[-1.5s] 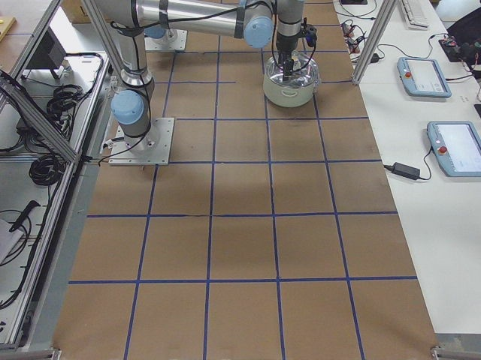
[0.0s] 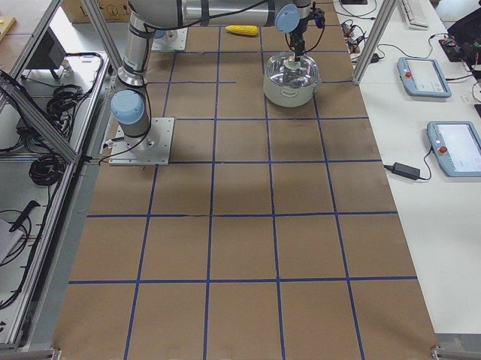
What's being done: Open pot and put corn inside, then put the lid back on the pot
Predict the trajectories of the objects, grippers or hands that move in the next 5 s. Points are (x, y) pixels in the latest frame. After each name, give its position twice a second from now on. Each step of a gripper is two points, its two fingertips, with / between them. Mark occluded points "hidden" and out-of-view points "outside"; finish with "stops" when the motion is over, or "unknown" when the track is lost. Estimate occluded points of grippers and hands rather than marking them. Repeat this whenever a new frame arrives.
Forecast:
glass pot lid: (292, 70) (291, 70) (291, 70) (291, 70) (291, 66) (289, 68) (285, 74) (279, 82) (273, 91) (271, 95) (273, 96)
robot's left gripper: outside outside outside outside outside outside outside/(252, 3) (253, 19)/(250, 27) (251, 27)/(248, 36) (251, 30)/(249, 36) (256, 27)/(255, 30)
robot's right gripper: (292, 48)/(296, 61) (295, 52)/(299, 65) (295, 57)/(298, 67) (294, 60)/(296, 66) (293, 54)/(295, 61) (291, 56)/(293, 62) (288, 63)/(291, 70) (281, 71)/(283, 79) (275, 80)/(278, 87) (273, 86)/(276, 94) (275, 86)/(278, 93)

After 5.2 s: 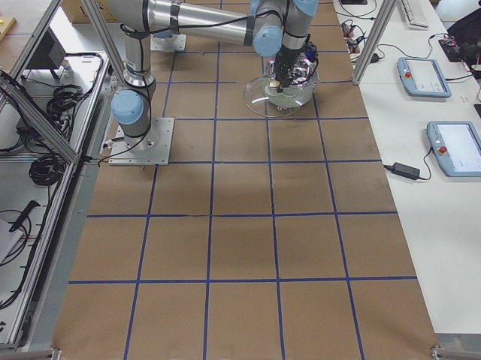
glass pot lid: (274, 97) (275, 99) (276, 101) (277, 105) (277, 112) (278, 96) (279, 78) (284, 66) (288, 64) (291, 66) (292, 67)
robot's left gripper: (261, 24)/(260, 27) (280, 18)/(280, 21) (298, 35)/(298, 38) (304, 55)/(304, 58) (304, 52)/(305, 59) (303, 37)/(305, 46) (286, 7)/(285, 16) outside outside outside outside
robot's right gripper: (276, 85)/(279, 92) (277, 81)/(280, 88) (278, 87)/(281, 94) (279, 97)/(282, 106) (280, 102)/(282, 110) (280, 100)/(282, 108) (281, 72)/(284, 80) (285, 52)/(287, 59) (292, 54)/(295, 61) stops

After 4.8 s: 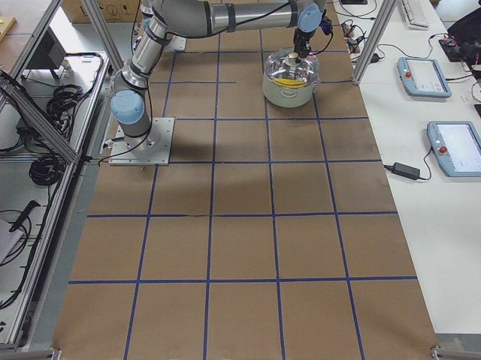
robot's right gripper: (294, 56)/(297, 63) (293, 56)/(295, 63) (291, 56)/(294, 62) (292, 58)/(295, 64) (294, 59)/(296, 66) (294, 60)/(297, 66) (295, 58)/(299, 67) (294, 55)/(299, 68) (295, 58)/(301, 70) (295, 61)/(302, 72) (294, 55)/(299, 66)

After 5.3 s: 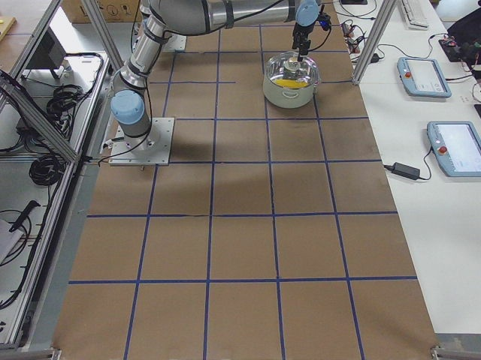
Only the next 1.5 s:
robot's right gripper: (294, 50)/(299, 62) (290, 52)/(296, 65) (278, 62)/(283, 76) (274, 63)/(278, 78)

